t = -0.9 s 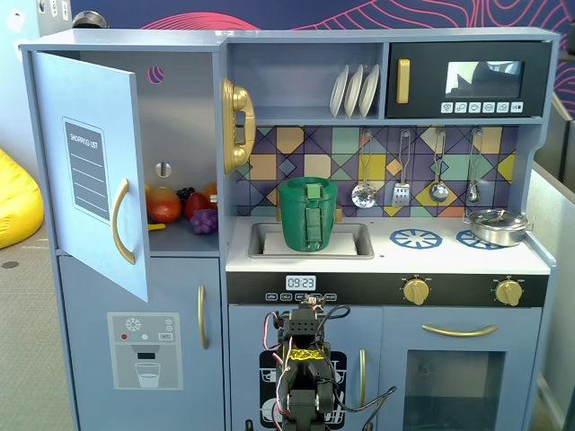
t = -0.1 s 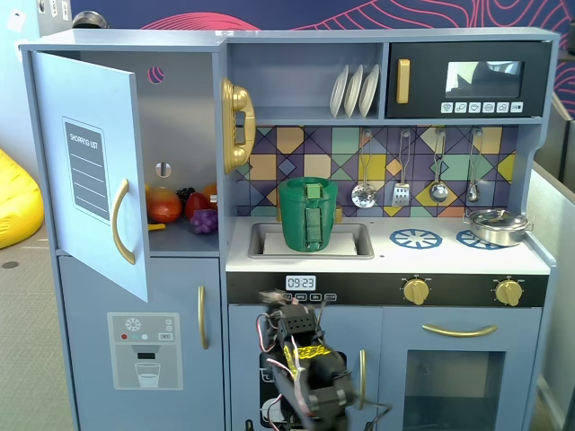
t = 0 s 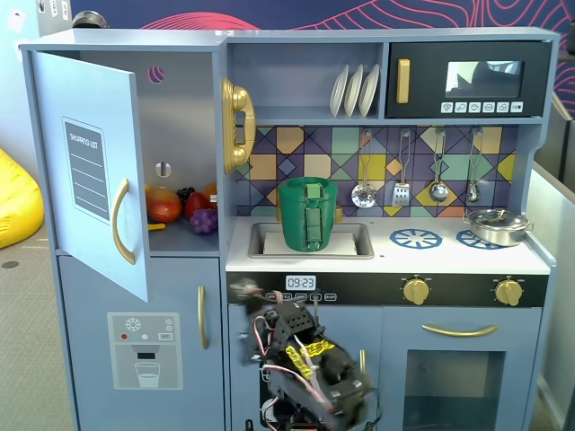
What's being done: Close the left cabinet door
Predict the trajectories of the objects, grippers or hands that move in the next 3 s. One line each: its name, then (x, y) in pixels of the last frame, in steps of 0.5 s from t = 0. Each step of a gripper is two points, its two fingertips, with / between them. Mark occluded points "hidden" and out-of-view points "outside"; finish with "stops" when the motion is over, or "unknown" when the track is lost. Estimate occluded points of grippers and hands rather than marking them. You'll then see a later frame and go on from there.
blue cabinet door with shopping list: (93, 168) (93, 168) (95, 167) (105, 165) (124, 158) (130, 152) (130, 152)
black robot gripper: (252, 307)/(238, 313) (110, 338)/(107, 353) (64, 308)/(60, 323) (85, 274)/(80, 288) (138, 232)/(129, 242) (181, 226)/(168, 232) (252, 260)/(237, 264)

